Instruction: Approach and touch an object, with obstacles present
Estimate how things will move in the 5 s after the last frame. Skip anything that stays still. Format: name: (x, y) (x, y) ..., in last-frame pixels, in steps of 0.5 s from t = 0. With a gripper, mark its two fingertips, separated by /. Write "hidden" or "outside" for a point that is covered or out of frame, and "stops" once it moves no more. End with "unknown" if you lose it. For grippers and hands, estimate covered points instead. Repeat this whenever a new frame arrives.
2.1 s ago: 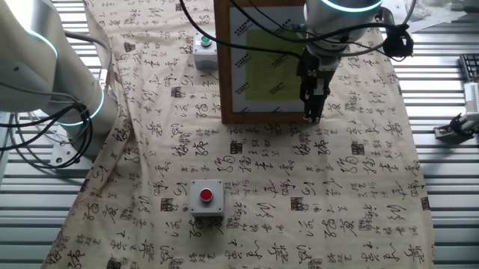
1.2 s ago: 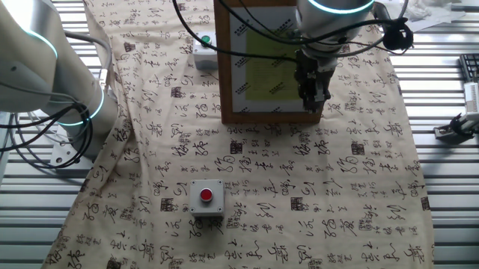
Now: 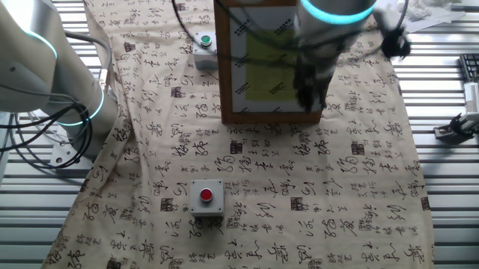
gripper: (302, 105)/(302, 105) (285, 135)/(285, 135) (277, 160)/(277, 160) (269, 172)/(269, 172) (267, 177)/(267, 177) (263, 179)/(263, 179) (260, 181)/(260, 181) stops

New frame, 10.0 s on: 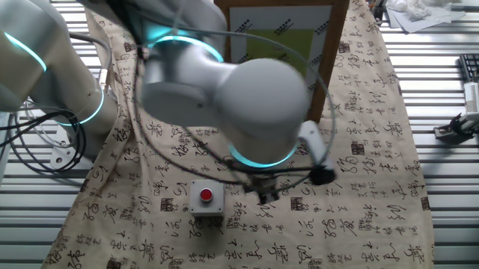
gripper: (259, 186)/(259, 186) (273, 178)/(273, 178) (273, 180)/(273, 180) (272, 179)/(272, 179) (273, 180)/(273, 180) (289, 184)/(289, 184) (335, 186)/(335, 186) (378, 173)/(378, 173) (405, 144)/(405, 144) (412, 107)/(412, 107) (408, 71)/(408, 71)

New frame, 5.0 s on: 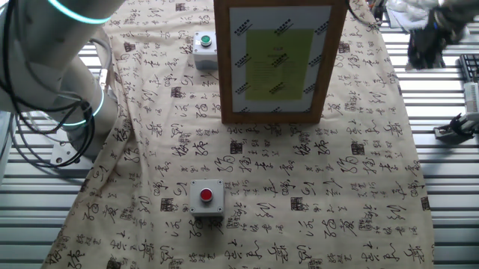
gripper: (408, 71)/(408, 71) (395, 35)/(395, 35) (360, 42)/(360, 42) (364, 36)/(364, 36) (356, 28)/(356, 28) (349, 23)/(349, 23) stops

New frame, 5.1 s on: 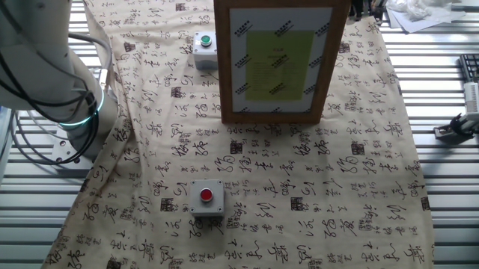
gripper: (348, 23)/(348, 23) (345, 18)/(345, 18) (321, 13)/(321, 13) (302, 15)/(302, 15) (293, 23)/(293, 23) (291, 23)/(291, 23) (291, 25)/(291, 25) (291, 26)/(291, 26) (291, 28)/(291, 28) stops

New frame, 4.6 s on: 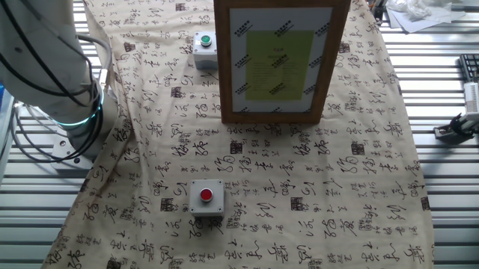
gripper: (291, 29)/(291, 29) (291, 31)/(291, 31) (291, 32)/(291, 32) (291, 32)/(291, 32) (291, 32)/(291, 32) (291, 31)/(291, 31) (292, 24)/(292, 24) (302, 14)/(302, 14) (305, 14)/(305, 14) (320, 14)/(320, 14) (329, 16)/(329, 16)

